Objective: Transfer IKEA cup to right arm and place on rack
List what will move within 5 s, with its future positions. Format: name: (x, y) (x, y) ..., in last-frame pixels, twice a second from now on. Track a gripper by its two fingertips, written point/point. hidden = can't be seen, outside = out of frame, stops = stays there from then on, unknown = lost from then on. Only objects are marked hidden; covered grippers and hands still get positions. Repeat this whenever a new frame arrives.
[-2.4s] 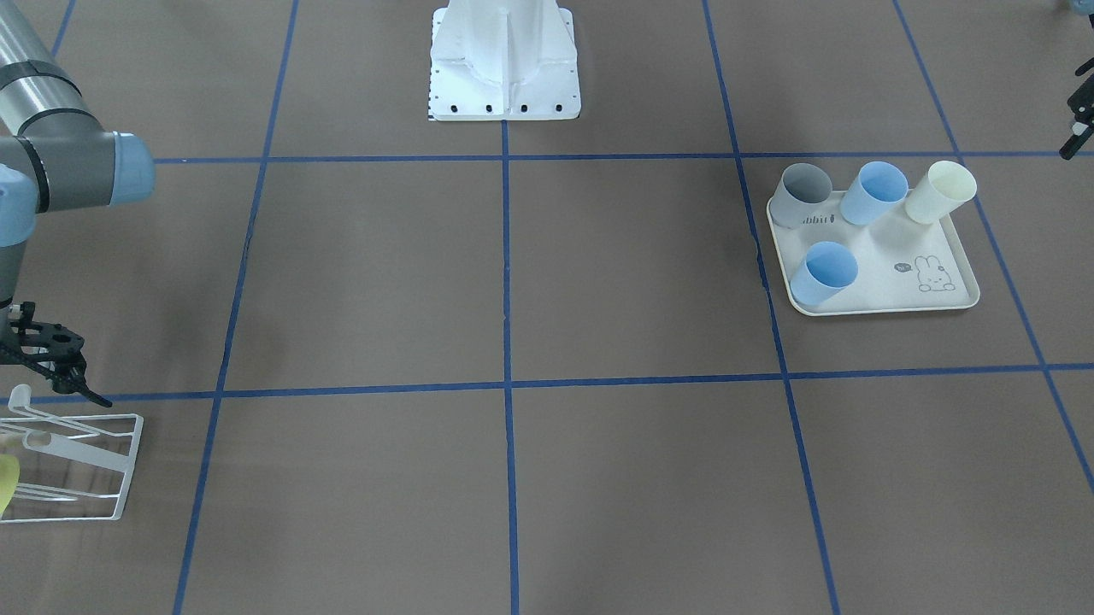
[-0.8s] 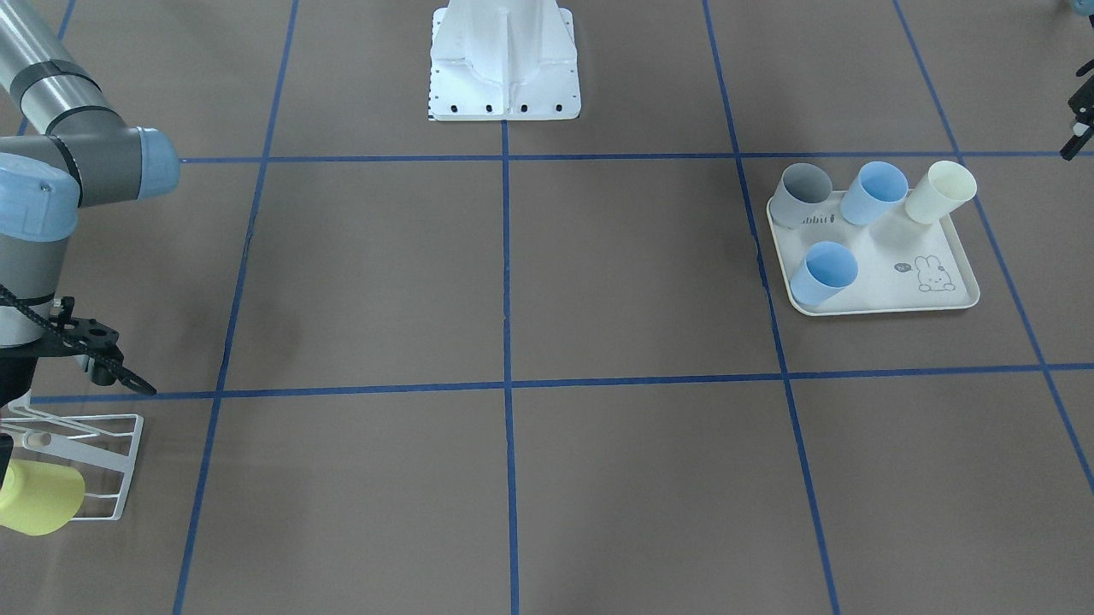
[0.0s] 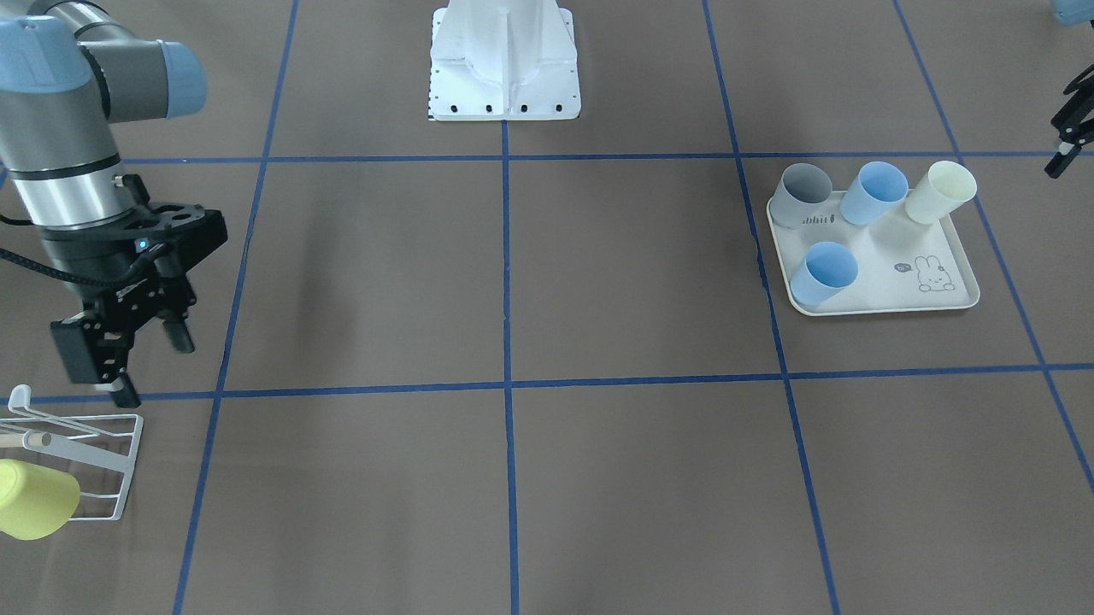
light blue cup: (824, 275) (824, 275) (824, 275) (824, 275) (824, 275) (824, 275) (812, 258) (799, 240) (787, 223) (711, 185) (632, 146)
robot's left gripper: outside/(1034, 184) (1016, 235)/(951, 213) (924, 260)/(866, 246) (896, 279)/(845, 271) (869, 280)/(845, 276) (860, 279)/(846, 276) (856, 277)/(848, 276) (861, 272)/(859, 272) (827, 233)/(826, 232) (727, 180)/(726, 179) (629, 127)/(627, 126)
robot's right gripper: (243, 327)/(189, 375) (416, 241)/(374, 290) (472, 176)/(439, 231) (478, 156)/(449, 212) (477, 156)/(449, 211) (476, 157)/(448, 212) (477, 158)/(450, 213) (480, 157)/(453, 211) (493, 147)/(470, 201) (503, 122)/(485, 177) (510, 113)/(495, 168)

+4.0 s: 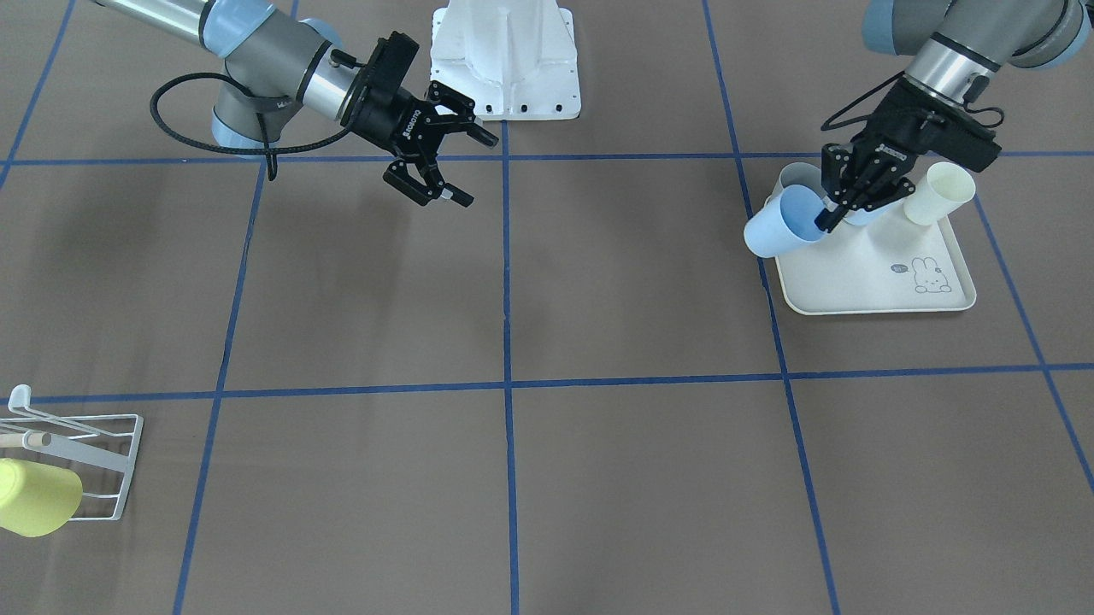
light blue cup: (786, 222) (707, 183) (628, 144) (550, 105) (538, 106) (533, 110) (532, 115) (526, 125) (517, 139) (359, 247) (194, 359)
robot's left gripper: (822, 230)/(820, 229) (723, 177)/(722, 176) (625, 126)/(624, 125) (582, 123)/(580, 122) (570, 129)/(569, 127) (566, 128)/(565, 127) (566, 128)/(565, 127) (566, 126)/(557, 117) (609, 143)/(566, 103) (742, 177)/(690, 145) (973, 194)/(903, 170)
robot's right gripper: (494, 146)/(471, 200) (503, 121)/(486, 176) (511, 113)/(496, 167) (517, 106)/(502, 160) (519, 103)/(505, 158) (520, 102)/(506, 155) (523, 106)/(511, 150) (522, 112)/(511, 151) (510, 132)/(496, 172) (432, 225)/(405, 264) (245, 340)/(199, 372)

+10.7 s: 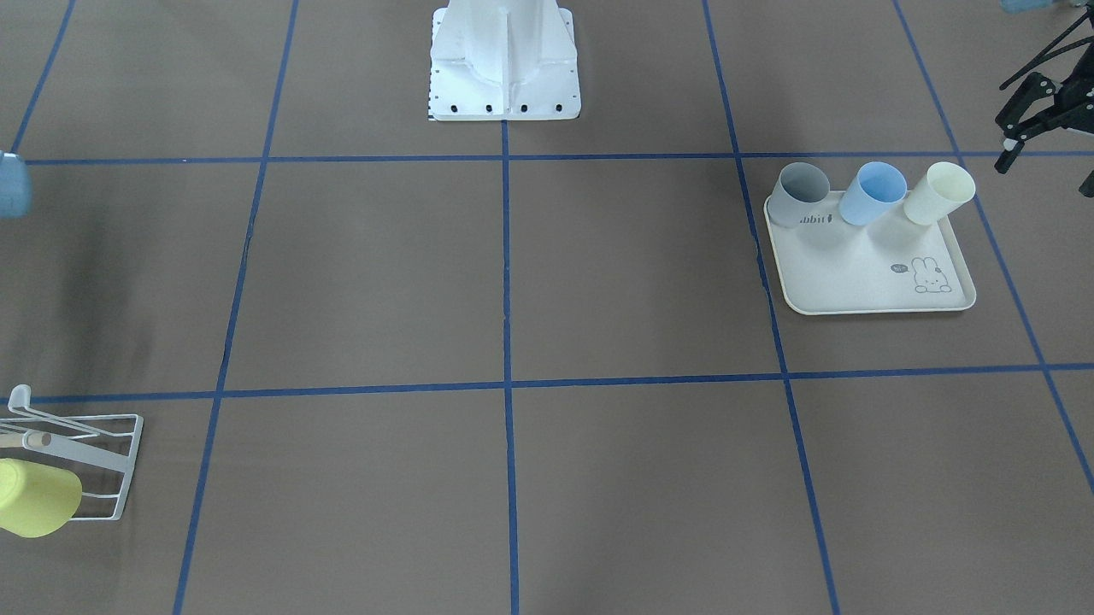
robot's left gripper: (1082, 194)/(1003, 173) (1083, 195)/(1004, 174) (1089, 202)/(1011, 183) outside/(1029, 183) outside/(1030, 169) (1048, 181)/(990, 167) (1024, 187)/(968, 172) (1002, 200)/(958, 186) (980, 200)/(965, 195) (972, 196)/(971, 195) (984, 192)/(983, 191)
robot's right gripper: outside outside outside (77, 243)/outside (132, 225)/(62, 281) (137, 225)/(68, 281) (140, 224)/(73, 280) (140, 224)/(74, 281) (141, 225)/(74, 281) (141, 225)/(74, 281) (163, 223)/(101, 281)

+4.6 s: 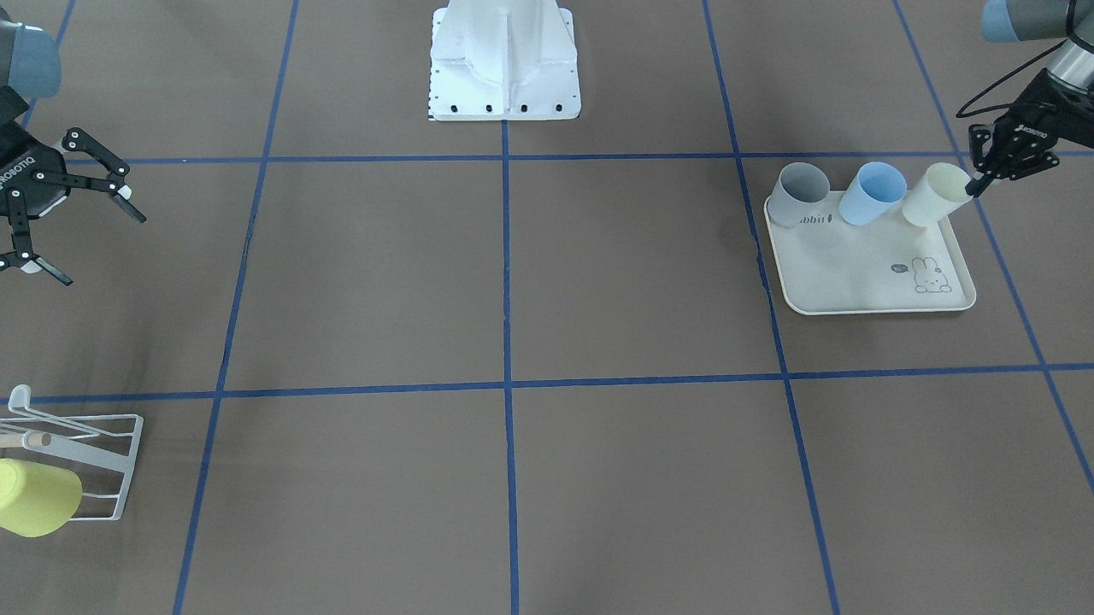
cream white cup: (937, 195) (950, 193) (943, 183) (859, 150) (659, 96) (582, 95) (530, 105) (492, 112) (481, 115) (476, 119) (476, 124)
robot's left gripper: (972, 195)/(971, 194) (990, 190)/(989, 190) (997, 184)/(996, 184) (912, 144)/(910, 143) (709, 102)/(708, 101) (589, 111)/(588, 110) (546, 113)/(545, 112) (532, 126)/(531, 125) (522, 125)/(521, 125) stops
robot's right gripper: (142, 225)/(75, 281) (174, 222)/(113, 281) (243, 209)/(198, 269) (339, 185)/(310, 246) (428, 155)/(407, 213) (451, 138)/(433, 195) (467, 125)/(452, 182) (471, 118)/(457, 176) (477, 114)/(463, 172) (478, 114)/(465, 170) (474, 128)/(464, 171)

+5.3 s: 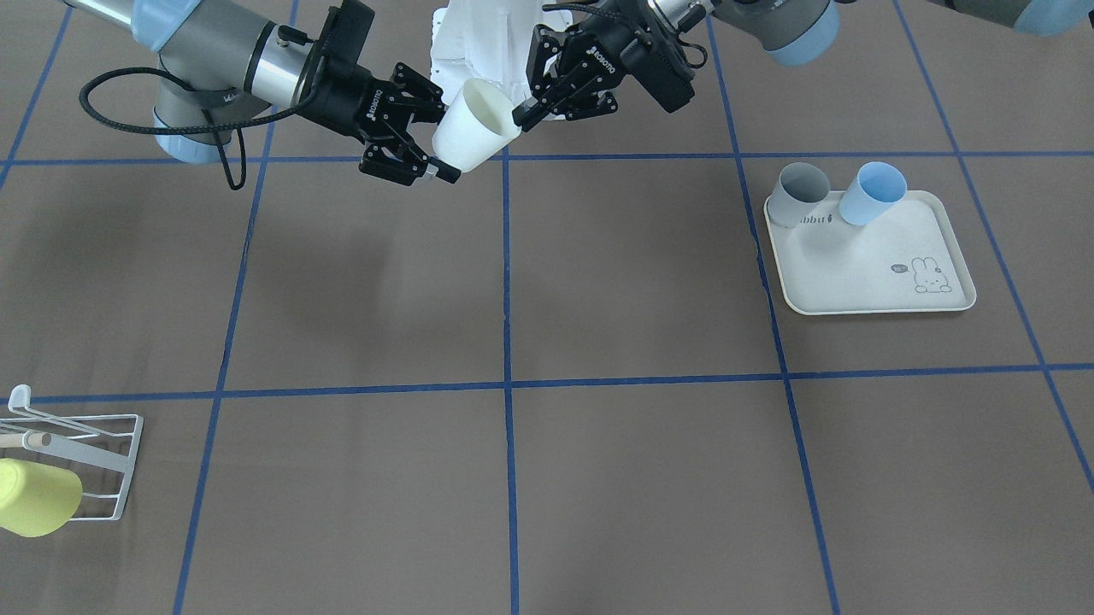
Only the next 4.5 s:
cream white cup: (475, 126) (474, 128) (343, 199) (196, 278) (50, 358) hidden hidden hidden hidden hidden
robot's left gripper: (521, 125)/(516, 122) (552, 144)/(508, 108) (628, 172)/(570, 140) (800, 178)/(731, 154) (987, 184)/(904, 161) (1080, 187)/(990, 162) (1083, 187)/(993, 162) (1076, 185)/(987, 159) stops
robot's right gripper: (469, 134)/(458, 175) (466, 136)/(455, 177) (413, 199)/(392, 241) (288, 294)/(253, 336) (35, 363)/outside outside outside outside outside outside

